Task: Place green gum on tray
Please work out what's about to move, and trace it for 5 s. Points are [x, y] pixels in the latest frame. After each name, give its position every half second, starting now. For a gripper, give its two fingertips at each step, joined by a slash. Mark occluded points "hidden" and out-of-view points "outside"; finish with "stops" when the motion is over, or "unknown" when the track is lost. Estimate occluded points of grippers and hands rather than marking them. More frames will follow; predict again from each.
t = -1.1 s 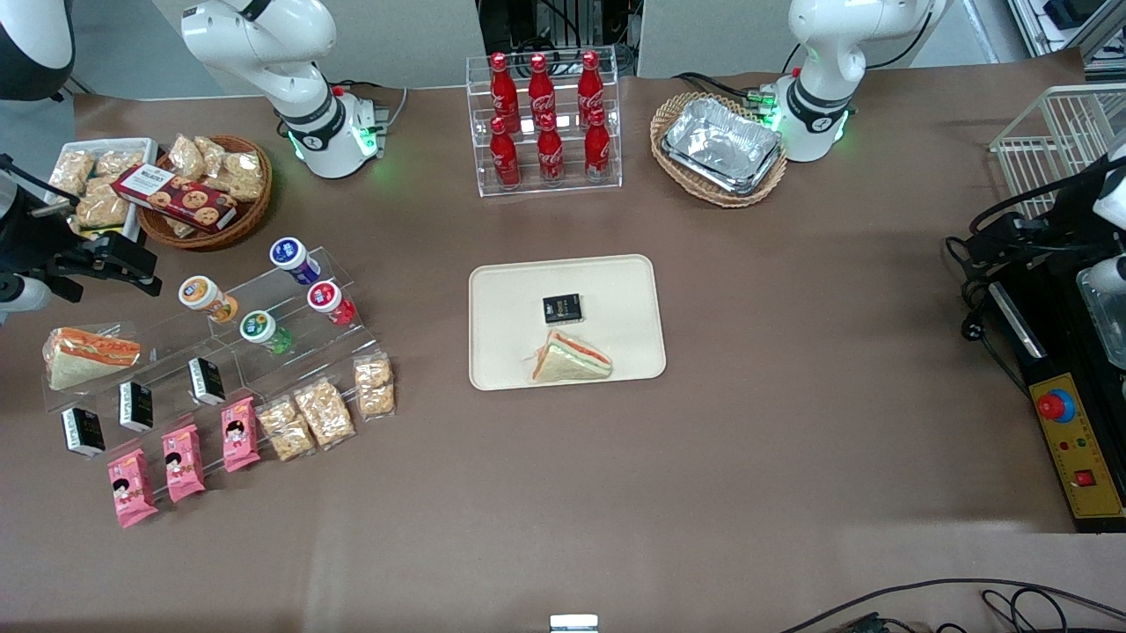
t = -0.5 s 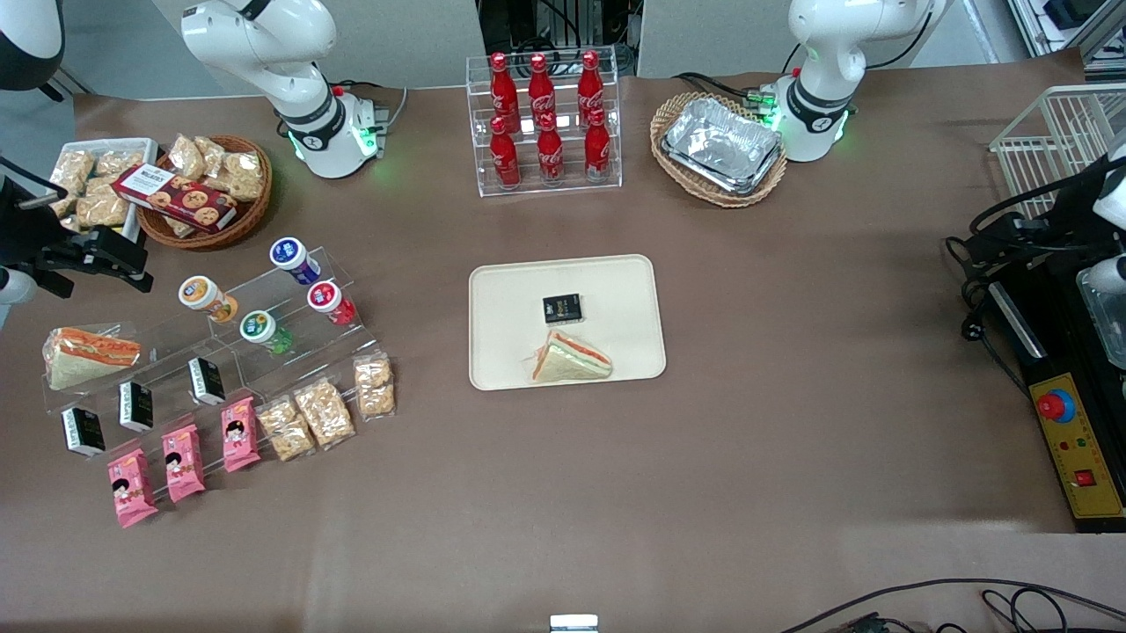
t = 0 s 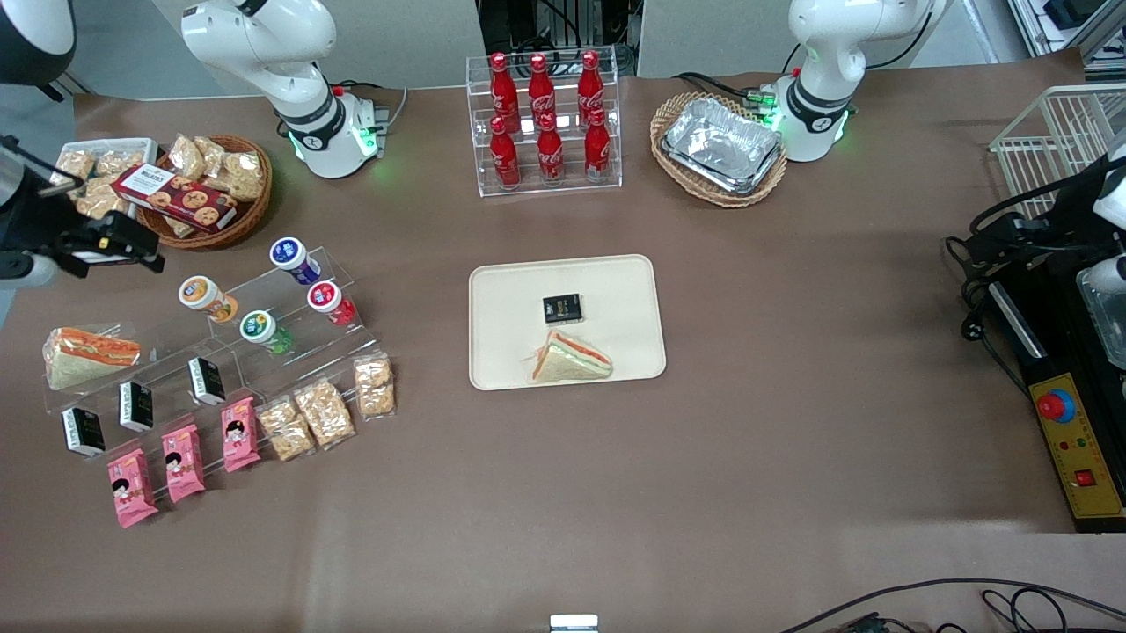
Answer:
green gum bottle: [266, 332] [266, 332] [266, 332] [266, 332] [266, 332] [266, 332] [261, 330] [240, 318] [219, 306] [274, 257] [415, 266]
gripper: [91, 271]/[159, 265] [116, 237]/[180, 230] [148, 276]/[207, 268] [191, 309]/[244, 302] [217, 330]/[267, 323] [231, 332]/[279, 325] [238, 332]/[279, 327] [245, 333]/[275, 329] [201, 311]/[235, 305] [253, 239]/[291, 235] [408, 259]/[442, 258]

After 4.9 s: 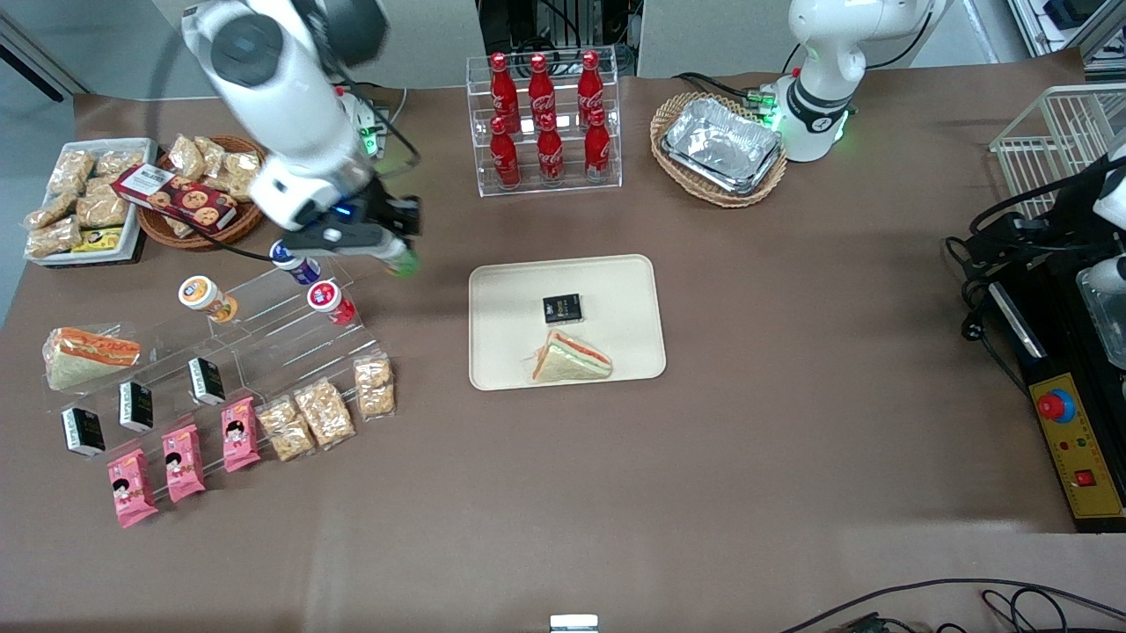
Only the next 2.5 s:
green gum bottle: [396, 257] [473, 295] [498, 292] [507, 288] stops
gripper: [377, 246]/[413, 244] [456, 287]/[486, 286] [485, 289]/[512, 288] [483, 285]/[521, 285] [449, 285]/[498, 286] [302, 286]/[363, 288]

